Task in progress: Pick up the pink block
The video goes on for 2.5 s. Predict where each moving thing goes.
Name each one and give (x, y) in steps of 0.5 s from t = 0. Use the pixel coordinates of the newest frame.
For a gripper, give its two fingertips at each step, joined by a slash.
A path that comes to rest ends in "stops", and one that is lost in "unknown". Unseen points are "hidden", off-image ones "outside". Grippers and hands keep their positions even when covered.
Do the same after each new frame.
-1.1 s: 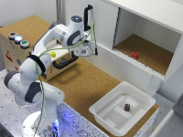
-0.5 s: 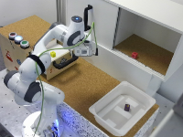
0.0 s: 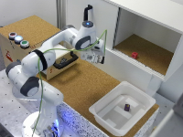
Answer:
gripper: (98, 57)/(87, 55) (111, 59)/(103, 55) (123, 58)/(117, 53) (131, 55)/(124, 50) (138, 56)/(129, 51) (139, 56)/(130, 51)

